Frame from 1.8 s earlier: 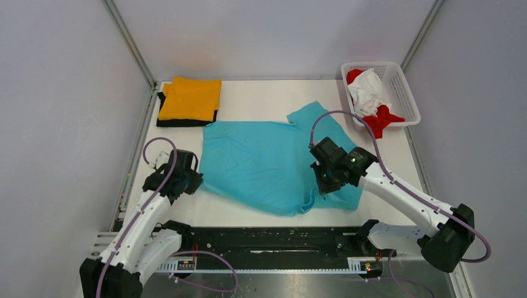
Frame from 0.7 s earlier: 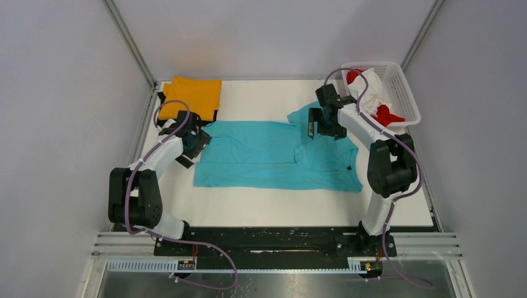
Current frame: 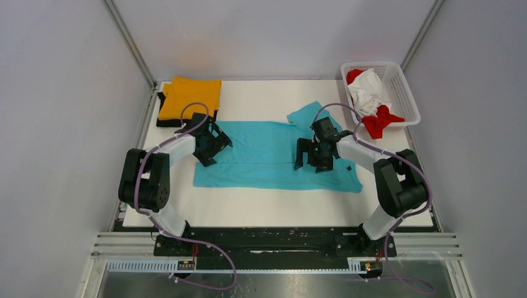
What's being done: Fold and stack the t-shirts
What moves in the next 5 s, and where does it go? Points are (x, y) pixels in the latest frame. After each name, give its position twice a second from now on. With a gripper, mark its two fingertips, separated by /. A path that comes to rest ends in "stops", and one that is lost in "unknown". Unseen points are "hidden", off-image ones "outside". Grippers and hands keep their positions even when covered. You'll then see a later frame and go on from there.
teal t-shirt: (280, 154) (281, 172) (282, 183) stops
robot's left gripper: (216, 162)/(232, 147) (214, 178)/(230, 162) (212, 195)/(227, 178) (199, 174)/(217, 157) (194, 151)/(209, 141) (198, 152)/(205, 148) (203, 151)/(203, 151) stops
robot's right gripper: (295, 168)/(316, 171) (301, 193)/(321, 195) (305, 202)/(325, 206) (305, 173)/(326, 177) (308, 162)/(328, 167) (310, 153)/(330, 159) (304, 120)/(323, 127) (305, 117)/(323, 124) (309, 125)/(319, 128) (314, 132)/(314, 132) (318, 128)/(318, 128)

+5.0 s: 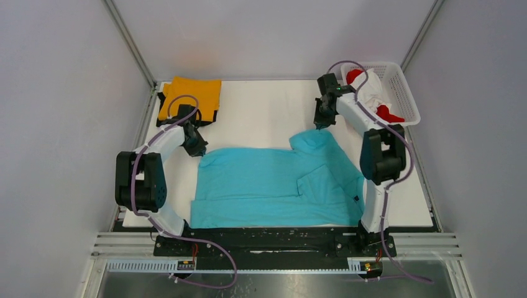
teal t-shirt: (282, 185) (282, 189) (281, 194) (280, 198) (280, 199) (280, 199) (280, 199) (277, 203) (275, 207) (276, 192) (272, 180)
robot's left gripper: (203, 154)/(203, 154) (202, 165)/(202, 165) (196, 174)/(196, 173) (193, 176)/(194, 176) (176, 195)/(192, 175) (200, 181)/(217, 164) (201, 182)/(218, 166) (198, 184)/(216, 168) (202, 186)/(219, 170) (203, 185)/(219, 168) (199, 203)/(214, 185)
robot's right gripper: (318, 128)/(318, 128) (326, 145)/(326, 145) (341, 169)/(341, 169) (342, 184)/(342, 184) (321, 220)/(343, 220) (303, 184)/(325, 185) (292, 184)/(311, 184) (286, 219)/(304, 212) (304, 192)/(326, 196) (308, 159)/(326, 171) (296, 118)/(311, 128)

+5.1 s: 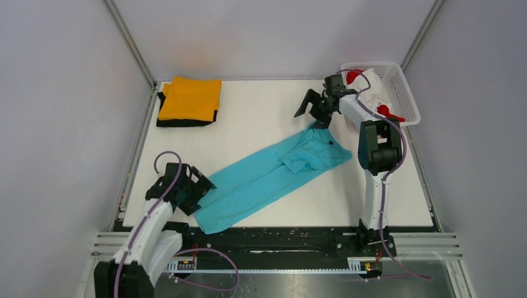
teal t-shirt: (271, 178) (271, 178) (267, 177) (265, 178) (266, 165) (273, 155) stops
robot's left gripper: (200, 206)/(215, 187) (197, 192)/(213, 174) (197, 188)/(213, 171) (210, 188)/(228, 174) (231, 189)/(247, 176) (270, 192)/(286, 180) (252, 186)/(271, 177) (238, 212)/(252, 206) (251, 213)/(252, 213) (252, 221)/(252, 221) (260, 204)/(260, 204)
robot's right gripper: (296, 116)/(311, 127) (277, 148)/(296, 153) (275, 177)/(295, 177) (284, 170)/(304, 175) (288, 139)/(305, 148) (273, 109)/(288, 118) (288, 118)/(306, 126) (294, 186)/(311, 190) (297, 211)/(306, 214) (301, 224)/(301, 224) (296, 212)/(296, 212)

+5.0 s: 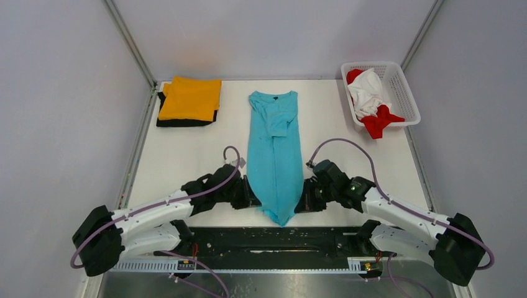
teal t-shirt: (275, 155) (274, 143) (274, 137) (274, 136) (274, 136) (274, 136) (274, 138) (277, 153) (280, 178) (277, 172) (276, 170)
robot's left gripper: (260, 204)/(260, 204) (254, 164)/(254, 164) (253, 144)/(253, 144) (245, 141)/(256, 134) (234, 154)/(252, 145) (238, 182)/(251, 175) (251, 175)/(252, 174) (248, 194)/(249, 194) (250, 199)/(250, 199) (244, 164)/(245, 164) (247, 148)/(248, 148)
robot's right gripper: (296, 211)/(296, 211) (294, 166)/(294, 166) (295, 144)/(295, 144) (289, 133)/(298, 138) (294, 150)/(310, 160) (294, 167)/(308, 176) (297, 172)/(301, 174) (303, 197)/(303, 197) (305, 214)/(305, 214) (303, 189)/(303, 190) (304, 173)/(305, 173)

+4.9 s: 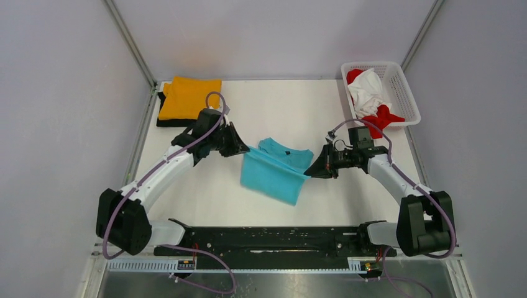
teal t-shirt: (276, 170) (278, 165) (281, 159) (283, 159) (282, 160) (279, 171) (278, 178) (281, 178) (277, 169) (254, 139) (230, 108)
robot's left gripper: (247, 150)/(248, 149) (256, 136)/(257, 136) (260, 129)/(265, 127) (260, 137)/(277, 131) (262, 168)/(275, 163) (260, 194)/(274, 190) (239, 174)/(259, 166) (247, 180)/(262, 174) (266, 172)/(267, 172) (236, 130)/(237, 130) (216, 96)/(217, 97)
robot's right gripper: (305, 174)/(305, 174) (308, 158)/(309, 159) (311, 144)/(315, 151) (314, 134)/(326, 148) (283, 168)/(297, 179) (290, 182)/(305, 192) (323, 151)/(343, 160) (340, 160)/(362, 170) (342, 163)/(366, 172) stops

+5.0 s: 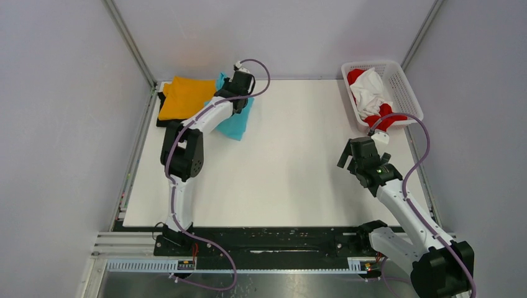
teal t-shirt: (231, 109) (209, 91) (215, 92) (214, 90) (210, 91) (200, 96) (198, 97) stops
robot's left gripper: (217, 98)/(218, 98) (203, 76)/(204, 77) (205, 76)/(206, 76) (203, 72)/(205, 72) (196, 72)/(197, 73) (180, 87)/(182, 87) (173, 87)/(177, 87) (165, 92)/(186, 90) (167, 94)/(188, 88) (167, 107)/(183, 100) (173, 116)/(184, 106)

